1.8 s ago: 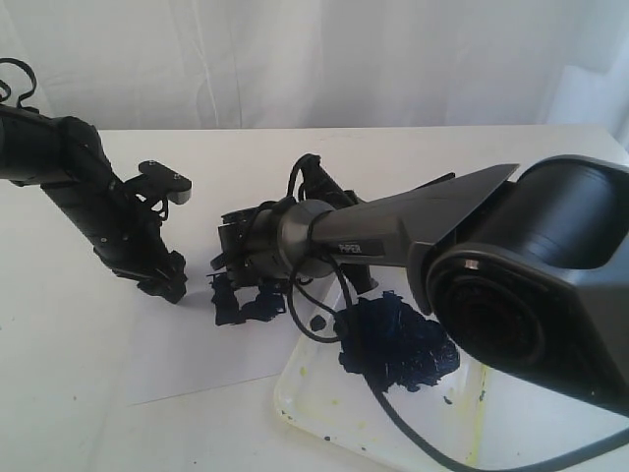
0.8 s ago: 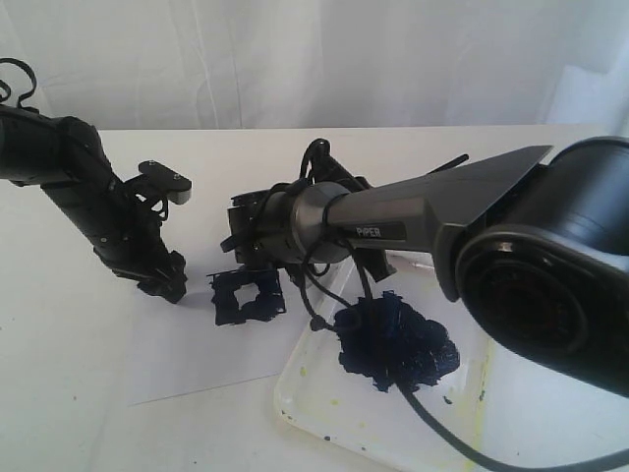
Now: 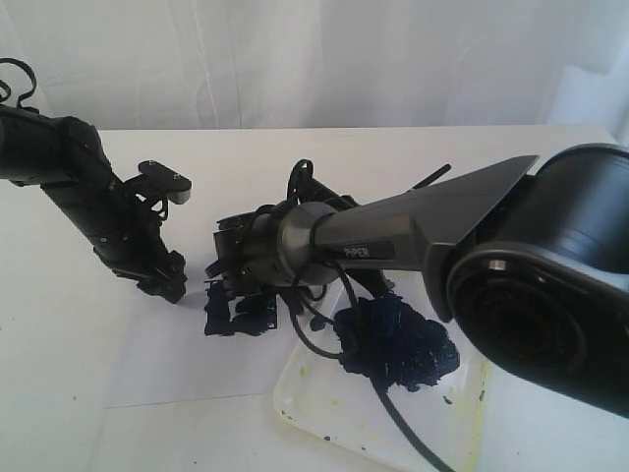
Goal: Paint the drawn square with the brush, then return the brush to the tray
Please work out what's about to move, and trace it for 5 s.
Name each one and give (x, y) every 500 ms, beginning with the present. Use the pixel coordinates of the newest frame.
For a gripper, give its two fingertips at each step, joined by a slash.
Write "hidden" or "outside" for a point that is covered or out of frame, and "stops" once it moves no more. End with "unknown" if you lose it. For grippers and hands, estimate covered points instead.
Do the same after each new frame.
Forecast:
black paintbrush: (328, 219) (314, 225) (311, 225) (309, 230) (295, 240) (311, 234) (331, 221) (388, 207) (471, 246) (516, 282) (515, 304)
robot's right gripper: (416, 201)/(411, 192) (404, 200)/(398, 191) (394, 195)/(389, 186) (404, 192)/(400, 182) (384, 200)/(378, 191) (385, 205)/(379, 196) (418, 207)/(413, 197) (464, 187)/(462, 176) (573, 231)/(570, 220) (599, 272)/(593, 261) (591, 294)/(587, 283)

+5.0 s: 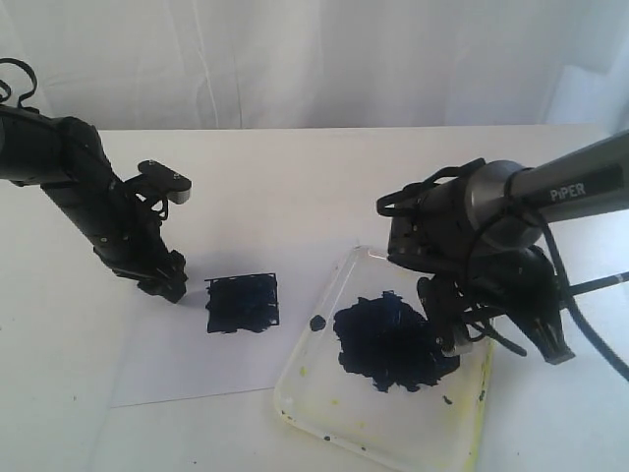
black paintbrush: (515, 304) (499, 290) (484, 277) (471, 274) (459, 279) stops
robot's left gripper: (141, 269)/(181, 295) (141, 269)/(181, 295) (141, 269)/(181, 295) (141, 269)/(181, 295) (139, 270)/(179, 296) (141, 244)/(144, 245) (29, 269)/(33, 269) outside outside outside outside
robot's right gripper: (591, 294)/(587, 283) (573, 253)/(568, 242) (554, 255)/(549, 244) (542, 263)/(533, 238) (531, 254)/(529, 234) (522, 262)/(522, 262) (551, 250)/(551, 250) (567, 238)/(567, 238) (568, 245)/(568, 245) outside outside

